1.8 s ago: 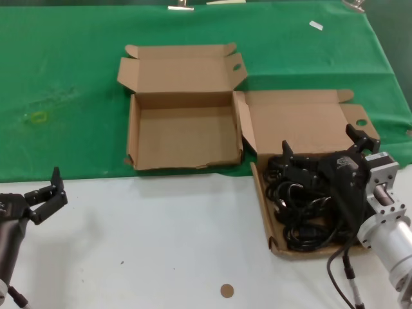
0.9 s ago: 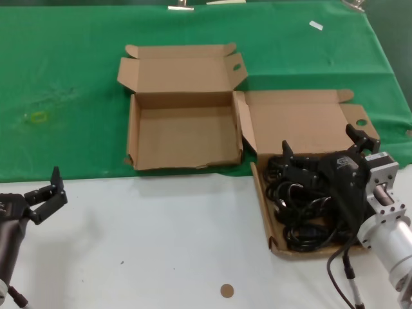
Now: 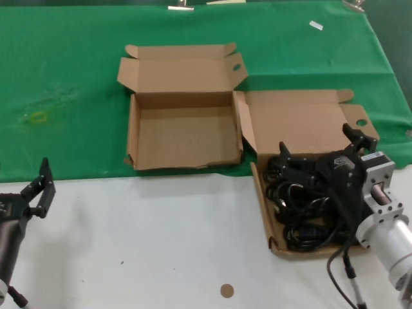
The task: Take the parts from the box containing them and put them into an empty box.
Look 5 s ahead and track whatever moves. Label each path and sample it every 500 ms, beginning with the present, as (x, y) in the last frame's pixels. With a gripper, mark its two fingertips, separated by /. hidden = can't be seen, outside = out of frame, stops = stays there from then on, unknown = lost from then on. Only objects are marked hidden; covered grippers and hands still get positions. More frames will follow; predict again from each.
black bundled power cord: (319, 195) (319, 195) (319, 195) (319, 195) (319, 195) (319, 195) (319, 194) (318, 192) (318, 184) (306, 166) (265, 139)
robot's left gripper: outside/(48, 163) (12, 162)/(37, 160) (21, 160)/(28, 160) stops
robot's right gripper: (284, 147)/(345, 129) (290, 159)/(346, 129) (301, 190)/(339, 138) (327, 215)/(340, 151) (346, 227)/(343, 163) (345, 213)/(339, 160) (337, 210)/(332, 171) (330, 200)/(328, 186) (332, 194)/(330, 184) (319, 173)/(317, 163) (277, 143)/(275, 133)

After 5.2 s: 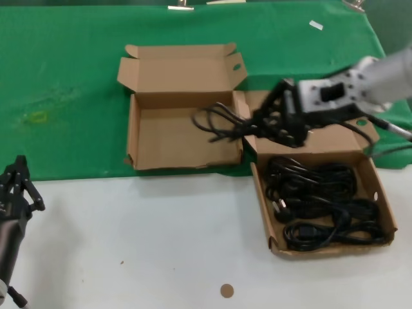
black bundled power cord: (243, 126) (192, 120) (190, 124) (188, 127) (186, 131) stops
robot's left gripper: (22, 160)/(27, 160) (22, 160)/(27, 160) (22, 160)/(27, 160) (22, 160)/(27, 160) (21, 160)/(28, 160) (15, 161)/(34, 160) (0, 165)/(46, 162) outside/(55, 166) outside/(58, 168) stops
robot's right gripper: (252, 132)/(250, 123) (199, 126)/(197, 116) (191, 116)/(190, 107) (196, 112)/(193, 98) (195, 124)/(190, 89) (178, 137)/(186, 87) (180, 141)/(206, 87) (203, 140)/(246, 97) (246, 141)/(301, 113) (287, 146)/(348, 130) (287, 146)/(348, 130)

